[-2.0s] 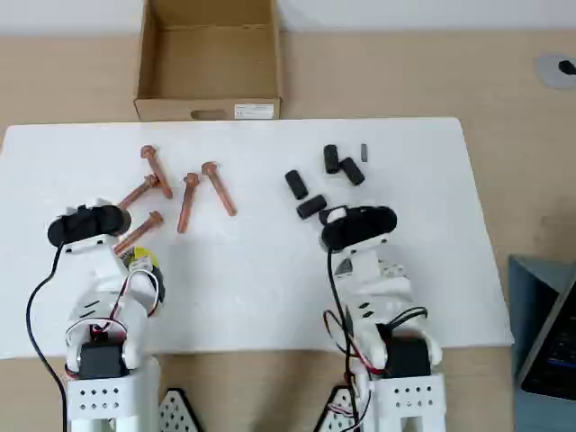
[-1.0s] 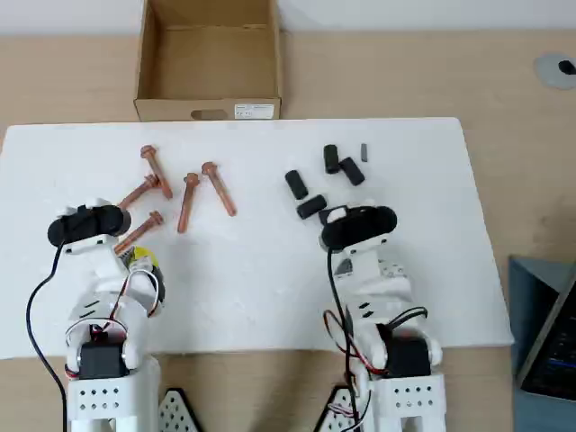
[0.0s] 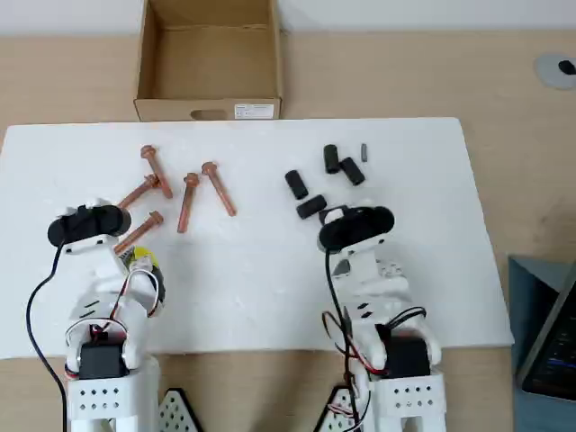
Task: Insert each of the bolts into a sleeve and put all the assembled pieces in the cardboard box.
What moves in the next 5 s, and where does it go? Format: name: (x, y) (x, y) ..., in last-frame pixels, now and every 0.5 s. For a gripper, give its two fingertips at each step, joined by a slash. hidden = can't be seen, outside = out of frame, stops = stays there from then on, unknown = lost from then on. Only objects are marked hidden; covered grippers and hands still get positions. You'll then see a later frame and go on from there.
left gripper: (129, 249)/(135, 247) (125, 244)/(132, 242) (119, 240)/(125, 238) (126, 216)/(133, 214) (103, 212)/(110, 211) (99, 220)/(107, 219) (100, 220)/(108, 219) (100, 220)/(108, 219) (102, 223)/(110, 222) (102, 219)/(110, 219) (100, 205)/(109, 206)
right gripper: (344, 241)/(351, 239) (349, 237)/(356, 236) (354, 234)/(361, 232) (356, 191)/(364, 189) (347, 163)/(356, 161) (332, 158)/(352, 154) (322, 158)/(348, 153) (320, 160)/(346, 155) (321, 161)/(341, 157) (332, 161)/(349, 157) (357, 160)/(374, 156)

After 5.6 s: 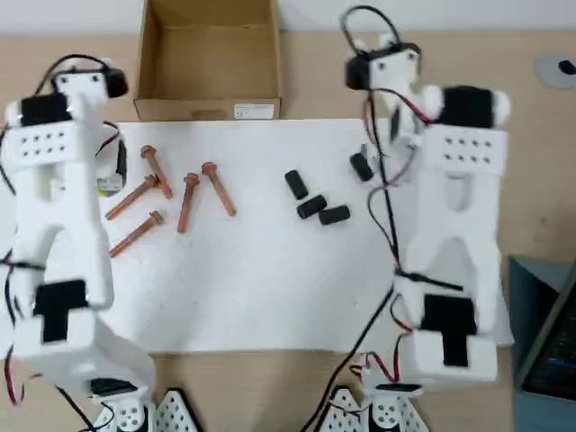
copper bolt: (131, 197) (131, 197) (131, 197) (132, 197) (137, 196) (147, 186) (151, 173) (164, 239) (165, 230) (163, 225) (173, 211)
copper bolt: (157, 171) (157, 171) (157, 171) (157, 171) (158, 171) (166, 169) (175, 165) stops
black sleeve: hidden hidden hidden hidden hidden hidden (404, 203) (406, 222) (384, 230) (319, 229) (281, 242)
left gripper: (97, 187)/(107, 190) (114, 187)/(127, 194) (122, 185)/(140, 198) (127, 180)/(146, 193) (139, 182)/(153, 192) (151, 171)/(162, 178) (155, 157)/(167, 162) (159, 212)/(175, 213) (156, 218)/(174, 219) (150, 217)/(170, 214) (151, 203)/(171, 194)
right gripper: (387, 158)/(404, 155) (396, 178)/(414, 175) (400, 186)/(418, 183) (400, 186)/(418, 183) (400, 186)/(418, 183) (398, 193)/(416, 190) (396, 204)/(414, 202) (397, 223)/(416, 220) (375, 231)/(394, 228) (311, 234)/(329, 225) (273, 250)/(291, 238)

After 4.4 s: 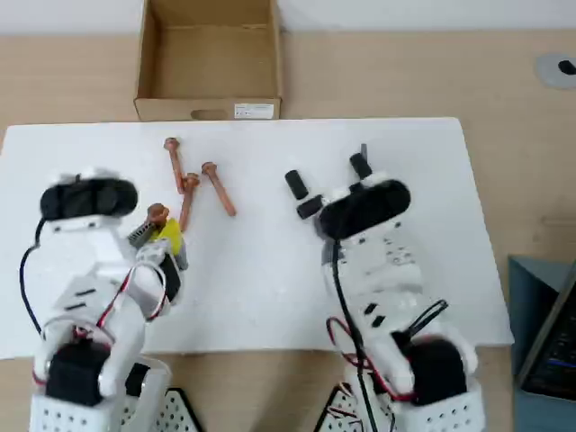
copper bolt: (163, 229) (166, 212) (202, 204) (217, 223) (233, 242) (249, 261) (253, 259) (264, 266) (301, 238) hidden hidden
black sleeve: (328, 227) (287, 238) (258, 260) (257, 261) (256, 262) (256, 264) (256, 261) (255, 260) (295, 229) hidden hidden
left gripper: (152, 220)/(172, 219) (144, 204)/(165, 196) (178, 198)/(198, 186) (191, 215)/(212, 206) (205, 232)/(227, 226) (218, 248)/(241, 246) (220, 246)/(244, 242) (192, 225)/(236, 227) (131, 216)/(139, 216) (139, 243)/(145, 241) (140, 247)/(147, 245)
right gripper: (319, 231)/(337, 223) (279, 246)/(297, 234) (251, 268)/(268, 256) (250, 269)/(266, 255) (249, 270)/(265, 254) (248, 271)/(263, 254) (249, 268)/(262, 249) (248, 267)/(261, 248) (287, 236)/(304, 223) (289, 184)/(306, 173) (262, 109)/(279, 100)

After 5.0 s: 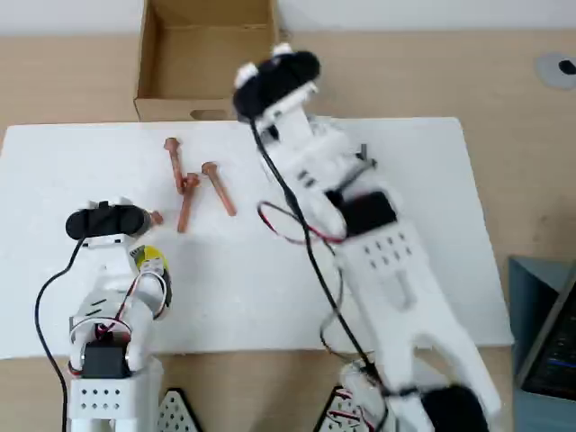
right gripper: (262, 109)/(279, 100) (234, 58)/(250, 50) (224, 53)/(239, 43) (222, 66)/(238, 54) (218, 66)/(242, 49) (222, 61)/(248, 45) (234, 65)/(260, 50) (256, 82)/(283, 69) (278, 130)/(305, 120) (287, 164)/(313, 155) (286, 176)/(310, 166)

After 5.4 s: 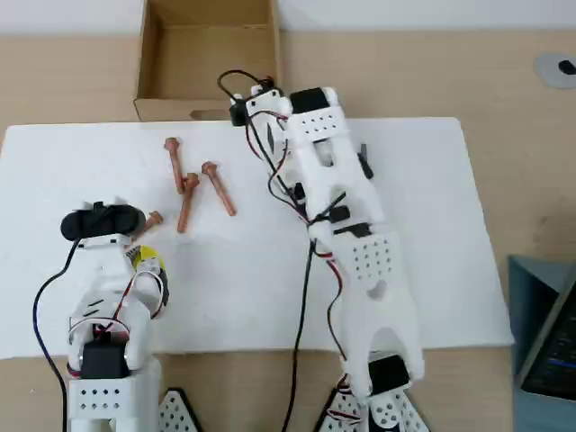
black sleeve: (296, 185) (294, 181) (289, 164) hidden hidden (392, 225) (414, 240) (414, 247) stops
left gripper: (137, 247)/(143, 245) (137, 247)/(143, 245) (137, 247)/(143, 245) (137, 247)/(143, 245) (132, 246)/(138, 244) (122, 227)/(129, 225) (124, 178)/(134, 177) (148, 148)/(162, 148) (153, 147)/(174, 147) (159, 151)/(180, 151) (164, 157)/(179, 157)
right gripper: (285, 185)/(309, 175) (285, 181)/(304, 173) (280, 165)/(296, 158) (297, 158)/(314, 150) (368, 181)/(386, 178) (383, 219)/(402, 217) (404, 240)/(424, 241) (404, 247)/(424, 248) stops

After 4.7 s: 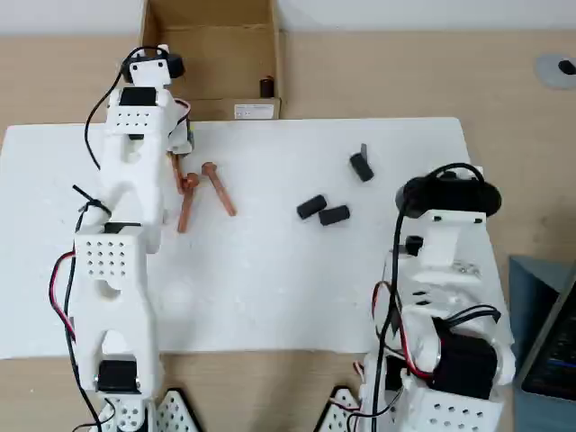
copper bolt: (175, 165) (174, 171) (174, 142) (169, 99) (159, 108) (135, 178) (139, 230) (153, 239) (199, 237) (233, 248) (238, 247)
black sleeve: (414, 247) (414, 247) (414, 247) (413, 247) (406, 245) (372, 239) (344, 241) (331, 255) (271, 283) (263, 282) (261, 282)
left gripper: (162, 154)/(182, 154) (165, 159)/(177, 158) (164, 123)/(178, 120) (157, 74)/(173, 69) (146, 80)/(166, 72) (121, 163)/(143, 156) (119, 218)/(140, 208) (129, 226)/(149, 215) (175, 222)/(196, 212) (210, 228)/(231, 220) (216, 227)/(237, 220)
right gripper: (404, 247)/(424, 248) (404, 247)/(424, 248) (404, 247)/(424, 248) (403, 247)/(423, 248) (396, 245)/(416, 246) (361, 239)/(381, 235) (332, 241)/(352, 233) (320, 257)/(340, 247) (261, 289)/(279, 274) (253, 287)/(270, 271) (251, 286)/(268, 270)

